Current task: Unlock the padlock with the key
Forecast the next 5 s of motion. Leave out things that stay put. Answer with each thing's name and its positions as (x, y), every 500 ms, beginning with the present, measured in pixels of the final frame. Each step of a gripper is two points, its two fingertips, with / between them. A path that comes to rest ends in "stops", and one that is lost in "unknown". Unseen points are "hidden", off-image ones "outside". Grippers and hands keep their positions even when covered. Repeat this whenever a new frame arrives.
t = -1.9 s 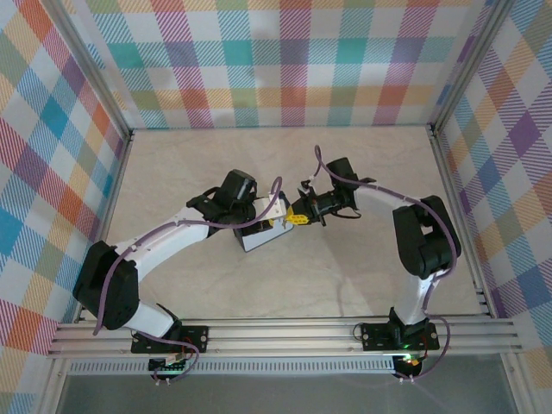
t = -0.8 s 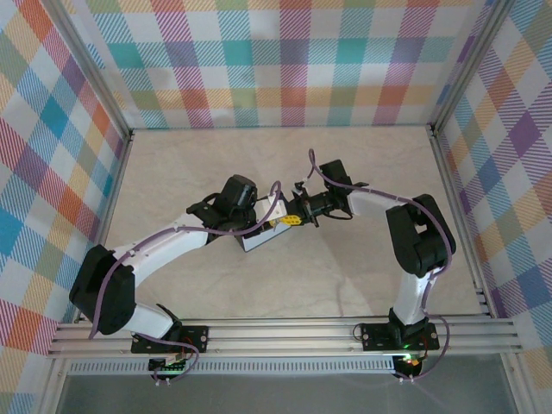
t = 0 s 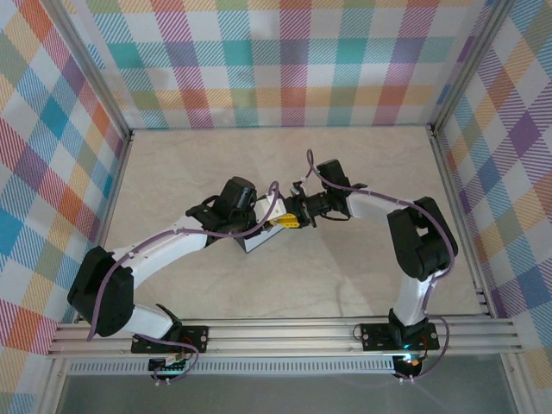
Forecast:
dark blue painted tin box: (262, 222) (263, 223) (263, 223) (263, 223) (262, 224) (261, 226) (260, 229) (258, 231) (256, 234) (254, 238) (252, 240)
small black padlock: hidden (278, 217) (278, 217) (278, 217) (277, 219) (276, 220) (275, 222) (273, 224) (271, 226) (270, 230) (269, 233)
robot's left gripper: (268, 212)/(271, 221) (270, 214)/(273, 222) (271, 214)/(273, 222) (270, 213)/(273, 222) (270, 215)/(272, 223) (270, 216)/(272, 223) (269, 220)/(270, 227) (265, 218)/(267, 224) (264, 216)/(267, 225) (258, 227)/(262, 241) (247, 208)/(255, 221)
robot's right gripper: (275, 217)/(278, 222) (299, 221)/(304, 221) (291, 213)/(294, 207) (281, 221)/(284, 213) (281, 222)/(283, 216) (281, 221)/(281, 220) (279, 225)/(280, 225) (274, 221)/(274, 221) (273, 223)/(273, 223) (275, 230)/(276, 231) (275, 230)/(278, 233)

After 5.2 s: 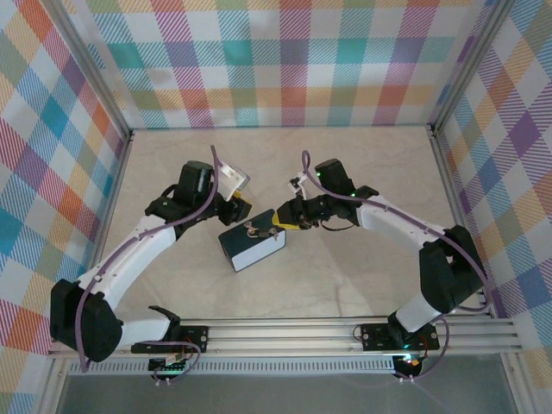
dark blue painted tin box: (252, 240) (252, 240) (251, 241) (250, 243) (250, 243) (253, 240) (255, 235) (257, 224) (258, 209) (254, 201) (262, 195)
small black padlock: (268, 233) (267, 233) (265, 233) (263, 233) (263, 232) (266, 230) (266, 225) (262, 213) (259, 196) (258, 185) (273, 182)
silver keys on a ring: (252, 230) (252, 230) (250, 231) (249, 232) (249, 232) (252, 229) (254, 225) (253, 212) (255, 199) hidden (261, 181)
robot's left gripper: (240, 196)/(250, 205) (223, 193)/(236, 197) (220, 210)/(233, 212) (222, 216)/(234, 218) (222, 217)/(233, 218) (218, 215)/(229, 217) (220, 215)/(231, 215) (232, 218)/(241, 218) (246, 227)/(254, 227) (245, 228)/(253, 229) (225, 218)/(234, 217)
robot's right gripper: (273, 222)/(278, 225) (269, 236)/(277, 224) (264, 239)/(267, 220) (262, 238)/(262, 224) (259, 239)/(259, 229) (265, 234)/(265, 229) (267, 226)/(269, 224) (265, 214)/(269, 215) (261, 198)/(264, 200) (254, 187)/(257, 189) (272, 183)/(276, 185)

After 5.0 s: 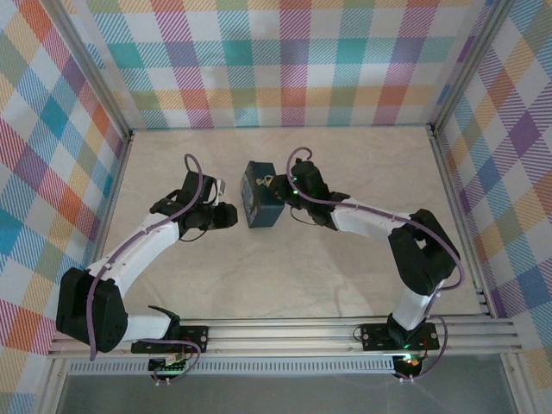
dark blue painted tin box: (262, 195) (259, 190) (252, 193) (244, 202) (241, 206) (241, 210) (235, 213) (228, 215) (228, 214) stops
small black padlock: (273, 182) (271, 178) (267, 180) (262, 189) (259, 193) (257, 195) (273, 187) (300, 196) (313, 204) stops
silver keys on a ring: (261, 181) (260, 176) (260, 173) hidden hidden hidden (286, 195) (303, 207) (314, 216) stops
robot's left gripper: (225, 218)/(234, 216) (230, 213)/(239, 211) (241, 189)/(251, 186) (242, 197)/(250, 194) (240, 206)/(246, 204) (237, 220)/(244, 219) (231, 224)/(237, 223) (214, 211)/(225, 208) (170, 205)/(199, 194) (163, 217)/(192, 210) (171, 207)/(200, 203)
robot's right gripper: (273, 183)/(277, 185) (271, 178)/(275, 180) (263, 182)/(267, 183) (261, 189)/(266, 190) (261, 194)/(265, 195) (258, 194)/(262, 195) (279, 178)/(282, 180) (298, 190)/(308, 194) (312, 195)/(339, 194) (369, 214)/(398, 217) (363, 203)/(390, 203)

